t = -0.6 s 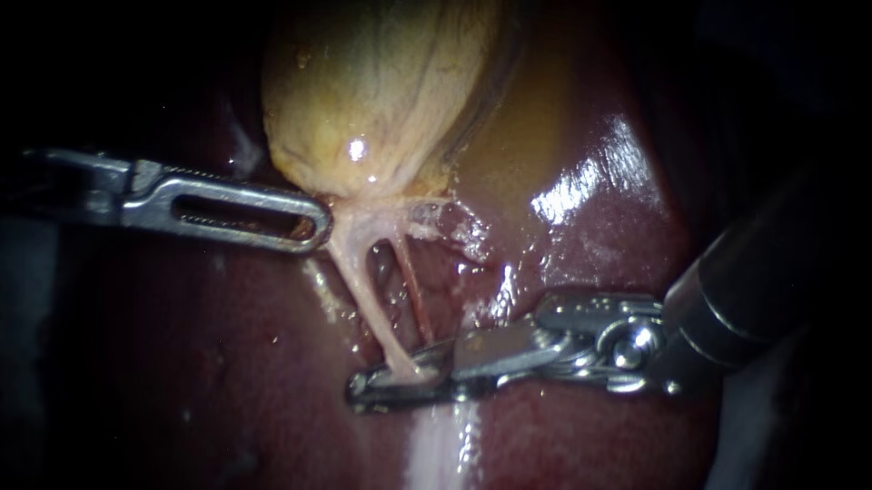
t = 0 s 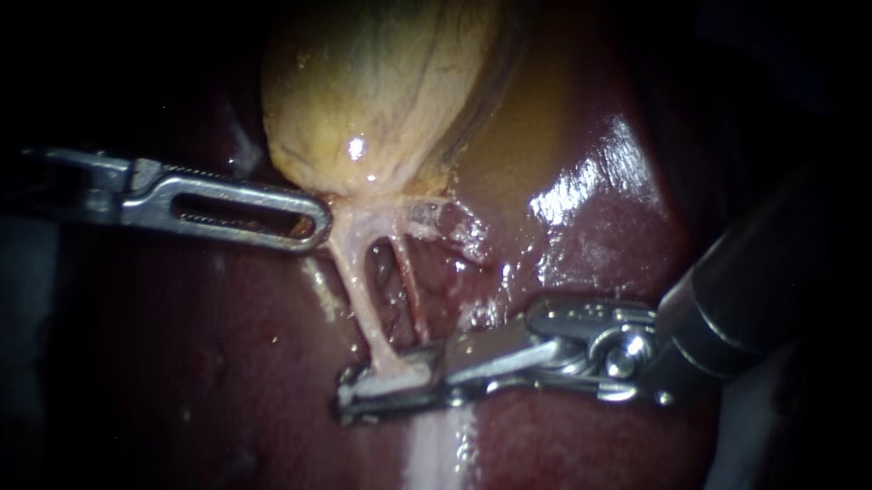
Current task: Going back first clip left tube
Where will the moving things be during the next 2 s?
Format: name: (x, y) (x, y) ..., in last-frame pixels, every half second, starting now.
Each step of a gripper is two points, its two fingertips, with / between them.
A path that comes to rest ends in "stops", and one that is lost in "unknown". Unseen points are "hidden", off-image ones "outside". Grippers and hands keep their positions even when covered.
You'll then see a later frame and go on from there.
white surgical clip: (390, 380) (381, 355) stops
right gripper: (342, 378)/(341, 414) (343, 323)/(337, 404) (405, 302)/(404, 384) (486, 261)/(489, 348) (522, 241)/(527, 325)

